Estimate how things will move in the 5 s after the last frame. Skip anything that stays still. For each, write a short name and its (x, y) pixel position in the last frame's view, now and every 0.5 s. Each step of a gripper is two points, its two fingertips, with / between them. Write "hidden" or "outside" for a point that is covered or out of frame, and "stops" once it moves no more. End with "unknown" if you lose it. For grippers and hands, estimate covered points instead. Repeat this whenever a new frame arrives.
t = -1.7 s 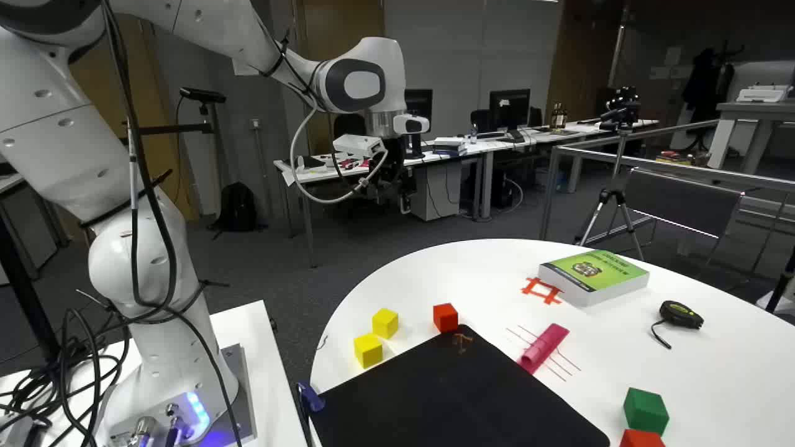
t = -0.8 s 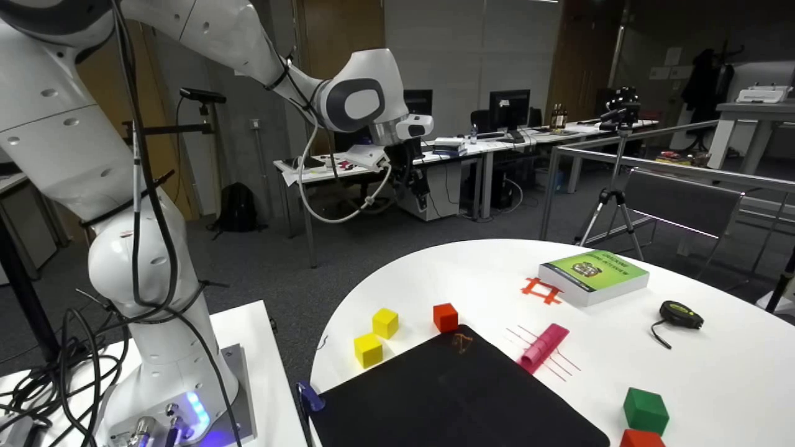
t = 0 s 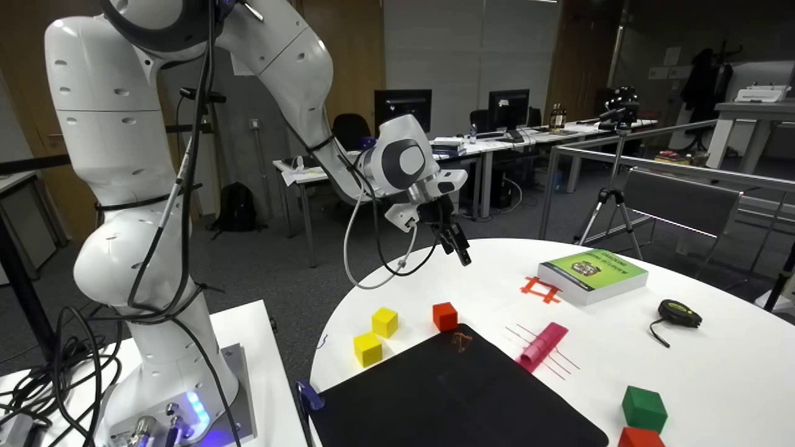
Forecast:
gripper: (467, 263)/(451, 253) (434, 276)/(420, 262) (446, 282)/(427, 268) (448, 282)/(431, 268) (448, 301)/(431, 285) (453, 301)/(438, 286) (453, 314)/(440, 299) (450, 317)/(438, 301) (454, 318)/(442, 302) (451, 322)/(442, 310) (460, 317)/(452, 307)

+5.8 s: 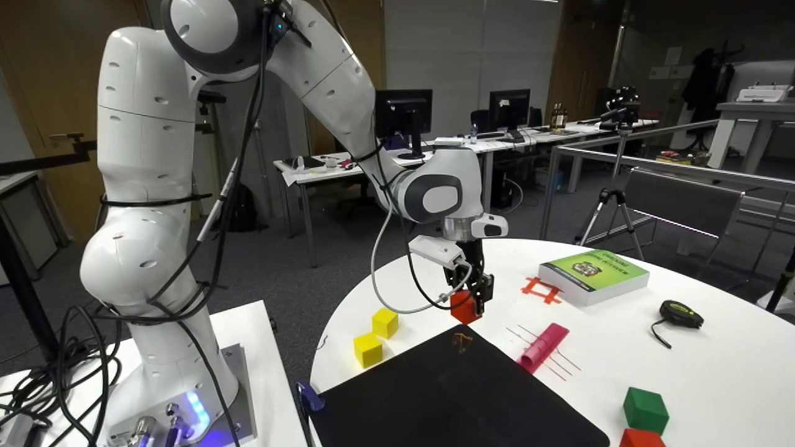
red cube: (466, 307) (460, 330) (454, 354) (449, 377) (453, 380) (457, 386) (458, 395) stops
gripper: (478, 314)/(462, 305) (488, 364)/(466, 350) (471, 382)/(448, 368) (465, 384)/(443, 370) (475, 385)/(454, 371) (473, 392)/(453, 377) (475, 402)/(455, 387) (477, 407)/(456, 391) (483, 406)/(449, 380) (486, 381)/(452, 358) (449, 355)/(421, 332)

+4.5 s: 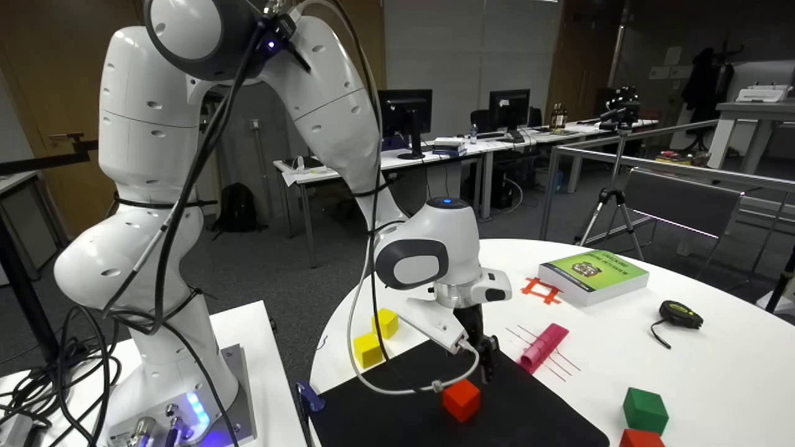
yellow cube: (368, 350) (368, 350) (368, 350) (368, 350) (368, 350) (368, 350) (368, 350) (374, 348) (388, 343) (402, 337) (411, 346)
gripper: (487, 379)/(452, 356) (445, 353)/(417, 330) (399, 336)/(374, 314) (396, 335)/(372, 313) (384, 350)/(364, 329) (377, 354)/(357, 334) (376, 359)/(354, 341) (373, 360)/(358, 350) (394, 353)/(377, 343) (407, 350)/(387, 339) (432, 345)/(410, 335)

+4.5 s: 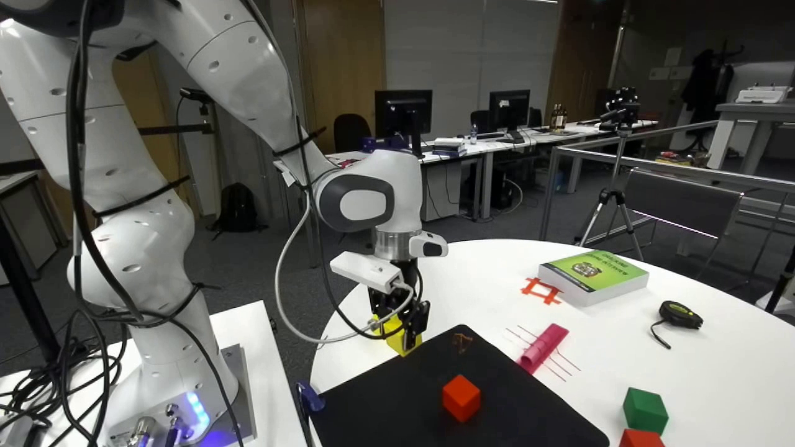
yellow cube: (402, 337) (412, 346) (421, 356) (430, 365) (441, 364) (451, 363) (457, 367) (456, 377) stops
gripper: (409, 349)/(389, 338) (432, 346)/(410, 336) (433, 377)/(411, 364) (435, 379)/(413, 365) (446, 370)/(424, 356) (459, 371)/(437, 357) (465, 384)/(442, 370) (463, 398)/(439, 382) stops

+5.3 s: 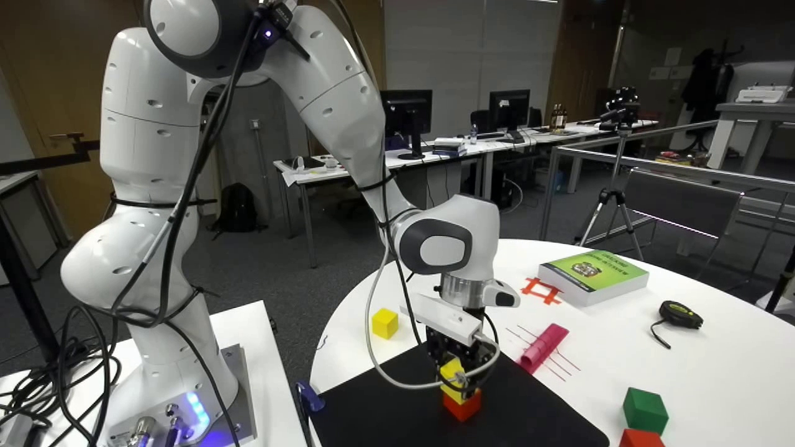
gripper: (466, 398)/(442, 383) (473, 399)/(434, 375) (479, 393)/(440, 369) (499, 352)/(462, 328) (532, 305)/(495, 282) (567, 293)/(525, 272) (608, 334)/(559, 309) (663, 414)/(598, 378) (665, 416)/(599, 382) (674, 403)/(609, 388) (665, 416)/(602, 404)

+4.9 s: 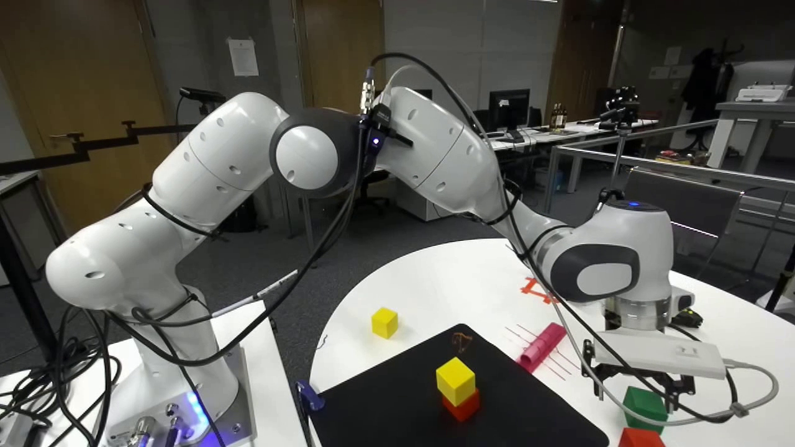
red cube: (641, 444) (641, 444) (641, 444) (641, 444) (648, 443) (655, 441) (676, 402) (672, 363) (595, 351) (519, 340) (453, 334)
gripper: (666, 411)/(603, 399) (667, 428)/(603, 414) (677, 442)/(611, 427) outside/(607, 437) outside outside/(635, 444) (701, 412)/(657, 396) (700, 377)/(654, 357) (615, 366)/(582, 344) (530, 347)/(505, 326) (458, 344)/(438, 326)

